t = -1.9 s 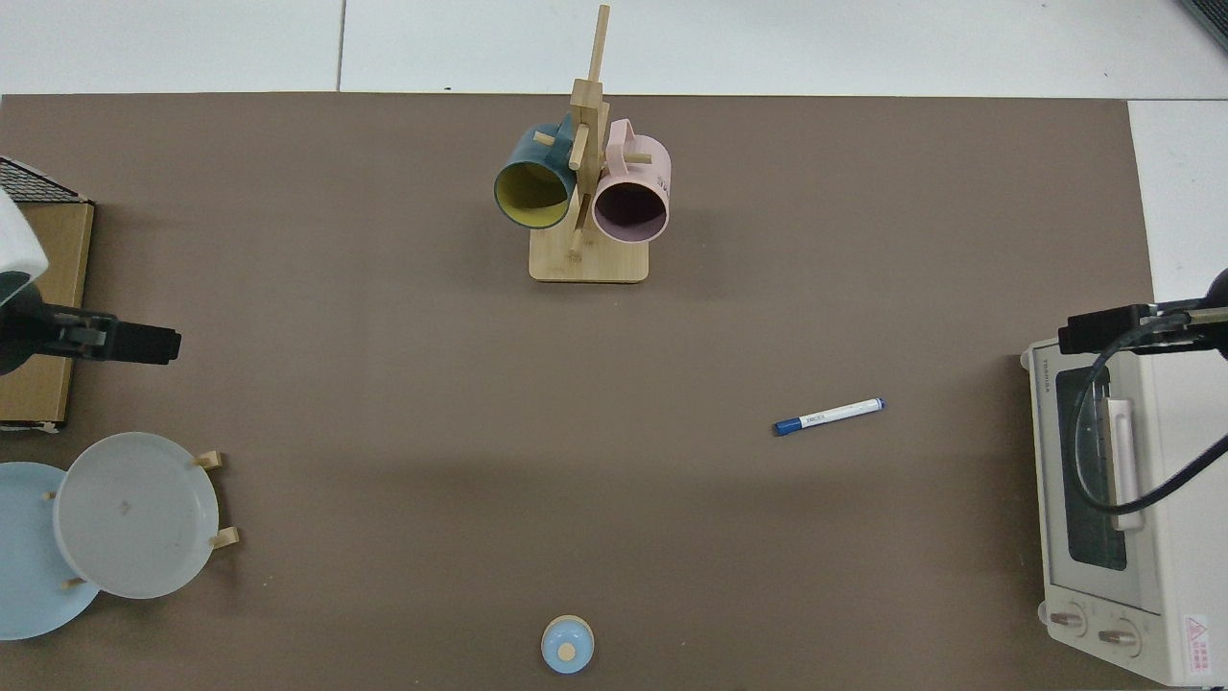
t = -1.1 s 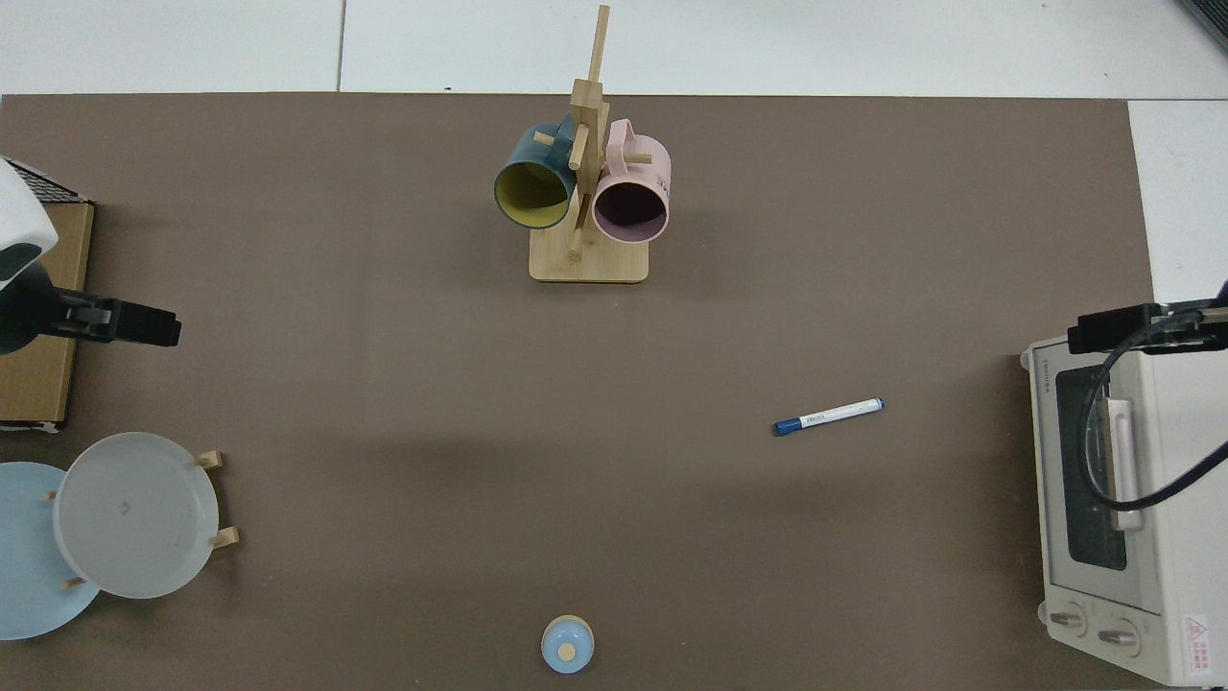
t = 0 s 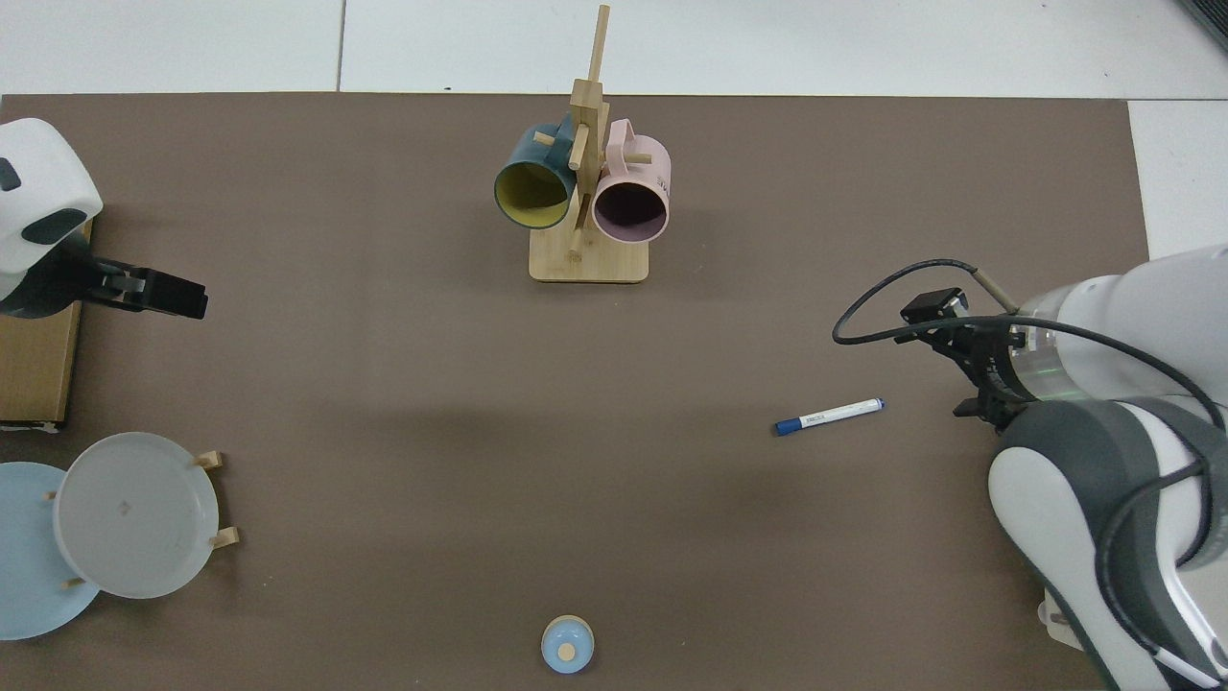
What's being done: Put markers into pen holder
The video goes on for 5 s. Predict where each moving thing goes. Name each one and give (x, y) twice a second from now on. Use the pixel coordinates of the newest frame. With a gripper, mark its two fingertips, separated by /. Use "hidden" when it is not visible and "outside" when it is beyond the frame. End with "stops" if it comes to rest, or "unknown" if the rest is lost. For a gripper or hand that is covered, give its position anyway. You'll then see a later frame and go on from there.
white marker with blue cap: (829, 417) (829, 417) (829, 417) (829, 417) (829, 417) (831, 422) (813, 398) (653, 382) (545, 370) (488, 372) (472, 371)
robot's left gripper: (202, 307)/(105, 291) (209, 319)/(124, 277) (204, 351)/(143, 283) (189, 346)/(157, 258) (190, 351)/(162, 264) (190, 351)/(163, 263) (186, 338)/(164, 247) (212, 348)/(198, 256) (286, 392)/(272, 299) (378, 404)/(366, 305) (419, 428)/(409, 328)
robot's right gripper: (955, 410)/(902, 342) (919, 430)/(879, 364) (897, 439)/(862, 377) (890, 442)/(856, 382) (876, 432)/(853, 389) (863, 418)/(857, 407) (833, 394)/(828, 381) (699, 392)/(696, 375) (602, 376)/(603, 358) (525, 390)/(527, 373) (525, 385)/(527, 368)

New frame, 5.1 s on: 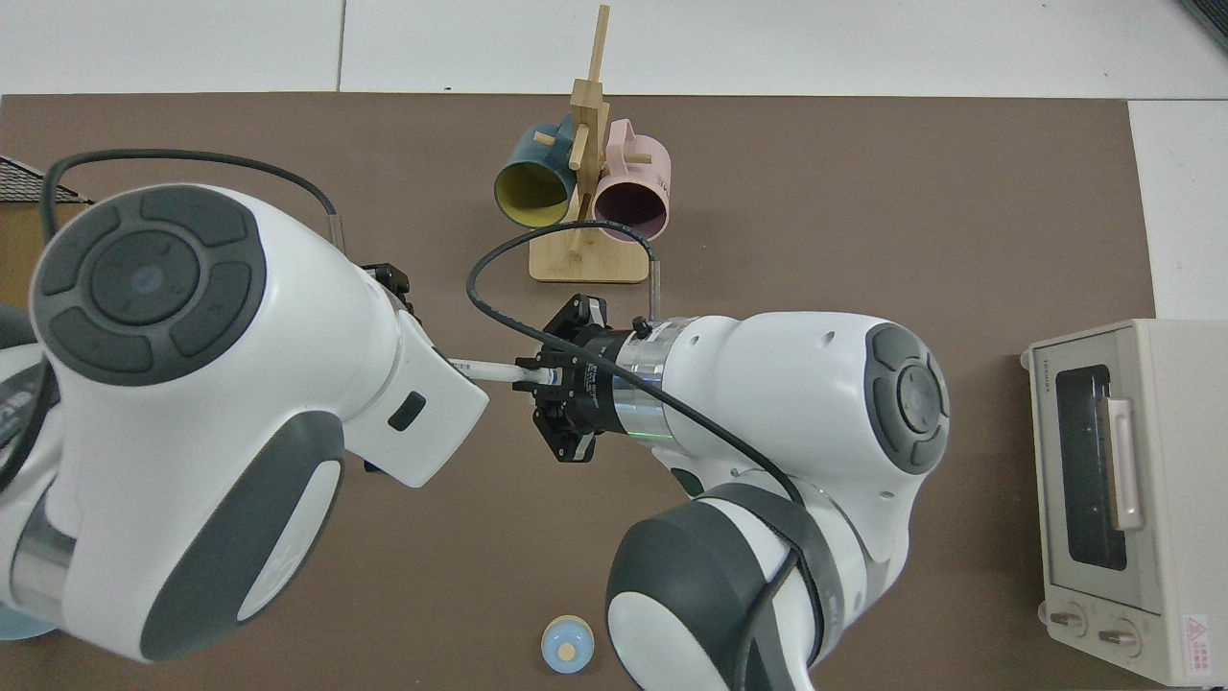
white marker with blue cap: (472, 370) (466, 372) (463, 372) (454, 371) (401, 352) (196, 317) (4, 330) hidden hidden hidden hidden
robot's left gripper: (422, 429)/(412, 330) (421, 396)/(417, 359) (416, 381)/(415, 371) (411, 382)/(410, 371) (287, 353)/(284, 344) (94, 352)/(89, 343) outside outside outside outside outside
robot's right gripper: (522, 386)/(524, 369) (519, 388)/(520, 371) (516, 390)/(518, 369) (577, 438)/(563, 345) (800, 414)/(735, 348) (974, 341)/(881, 330) (1053, 343)/(955, 344) (1101, 375)/(997, 373) (1104, 399)/(998, 398) (1117, 402)/(1012, 399) (1129, 402)/(1023, 397)

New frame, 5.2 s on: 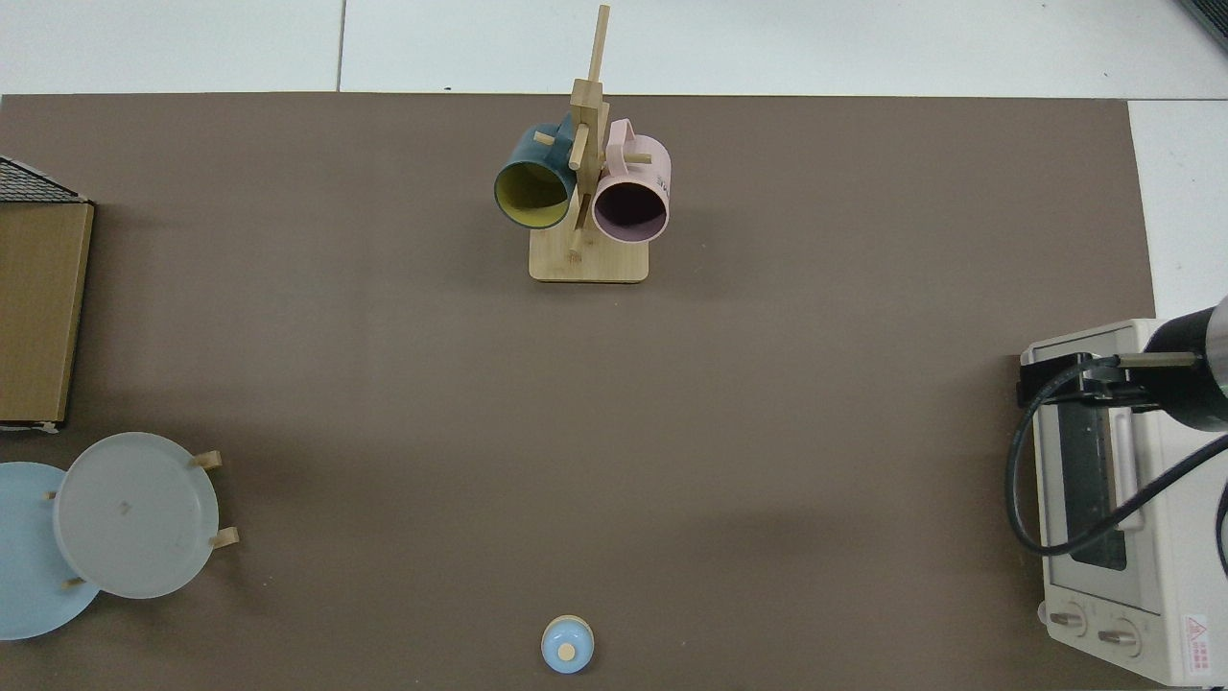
robot's left gripper: outside outside outside (31, 338)/outside (217, 306)/(125, 277) (214, 313)/(119, 299) (167, 326)/(58, 312) (154, 366)/(49, 354) (159, 361)/(54, 345) (161, 337)/(56, 321) (170, 334)/(68, 319)

